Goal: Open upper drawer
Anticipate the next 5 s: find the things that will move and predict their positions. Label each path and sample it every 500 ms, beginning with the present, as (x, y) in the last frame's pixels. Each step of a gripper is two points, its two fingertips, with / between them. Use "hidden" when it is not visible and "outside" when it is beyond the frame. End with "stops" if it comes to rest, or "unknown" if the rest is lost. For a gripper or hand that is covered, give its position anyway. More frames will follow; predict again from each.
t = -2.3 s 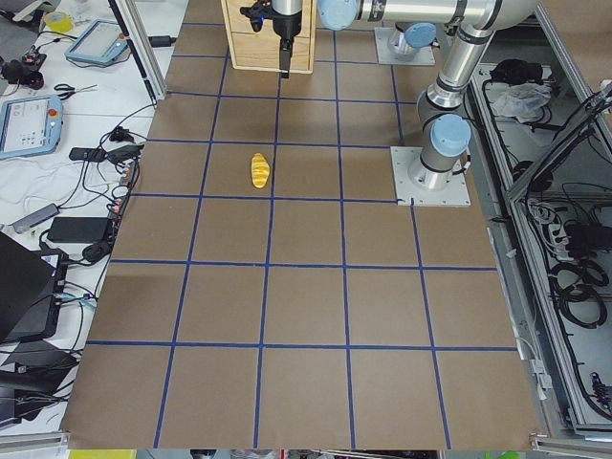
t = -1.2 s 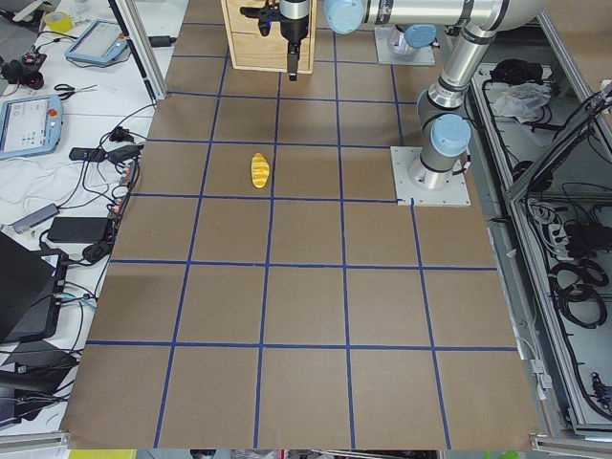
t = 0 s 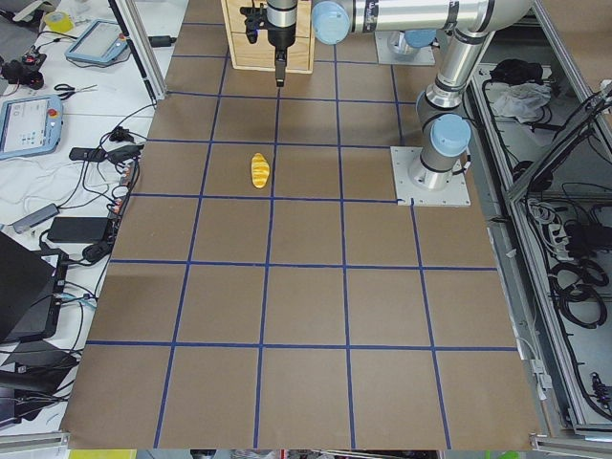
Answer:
robot's left gripper: (285, 88)/(284, 68) (274, 73)/(272, 53) (269, 54)/(266, 33) (268, 41)/(263, 20) (271, 36)/(266, 15) (273, 34)/(269, 13) (273, 34)/(269, 13) (274, 35)/(270, 14) (274, 36)/(270, 15) (274, 38)/(271, 17) (273, 42)/(270, 22)

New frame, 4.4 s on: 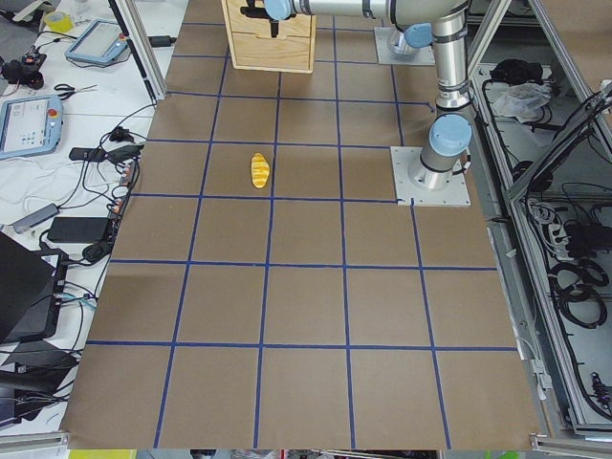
wooden drawer with black handle: (269, 15) (268, 16) (268, 17) (267, 19) (266, 22) (266, 24) (265, 28) (264, 31) stops
robot's left gripper: (274, 37)/(271, 16) (273, 41)/(270, 21) (271, 43)/(268, 23) (268, 44)/(266, 25) (266, 48)/(262, 29) (264, 53)/(261, 34) (263, 56)/(259, 37) (260, 60)/(255, 42) (260, 64)/(254, 46) (257, 67)/(252, 48) (259, 63)/(254, 44)

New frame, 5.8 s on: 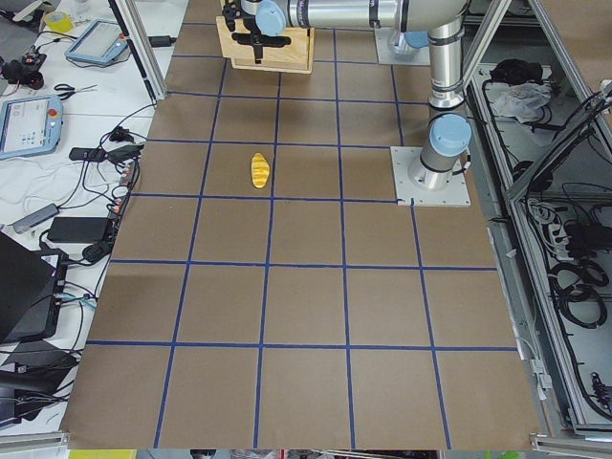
robot's left gripper: (261, 66)/(256, 46) (262, 67)/(257, 48) (261, 63)/(256, 43) (262, 64)/(256, 45) (261, 67)/(256, 47) (260, 69)/(255, 50) (260, 63)/(254, 44) (263, 60)/(257, 42) (262, 75)/(257, 56) (265, 85)/(260, 66) (265, 96)/(263, 76)

